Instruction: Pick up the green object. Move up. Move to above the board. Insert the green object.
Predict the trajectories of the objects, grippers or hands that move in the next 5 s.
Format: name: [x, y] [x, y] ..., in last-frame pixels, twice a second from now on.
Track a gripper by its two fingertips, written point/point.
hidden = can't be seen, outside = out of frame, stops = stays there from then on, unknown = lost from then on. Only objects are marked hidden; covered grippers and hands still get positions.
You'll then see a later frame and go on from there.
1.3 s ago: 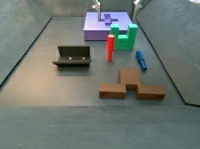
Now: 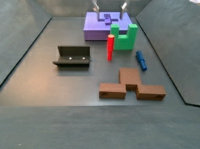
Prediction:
green U-shaped block: [123, 37] [123, 37] [123, 37] [123, 37] [123, 37] [123, 37] [123, 37] [123, 37] [123, 36] [123, 35] [126, 16]
gripper: [98, 18]/[119, 18] [105, 26]/[125, 26] [105, 31]/[125, 31] [102, 32]/[122, 32] [102, 34]/[122, 34] [102, 35]/[122, 34] [102, 35]/[122, 35] [107, 34]/[116, 34] [107, 33]/[116, 33] [108, 33]/[117, 33] [110, 23]/[119, 22]

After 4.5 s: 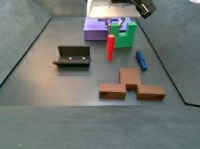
green U-shaped block: [123, 35] [126, 16] [129, 0] hidden hidden hidden [106, 0] [106, 5] [107, 8] [109, 9] [109, 11]
gripper: [108, 33]/[117, 33] [110, 23]/[119, 22] outside outside outside outside outside [93, 2]/[100, 2] [95, 6]/[102, 6] [97, 6]/[104, 6] [96, 9]/[104, 9]

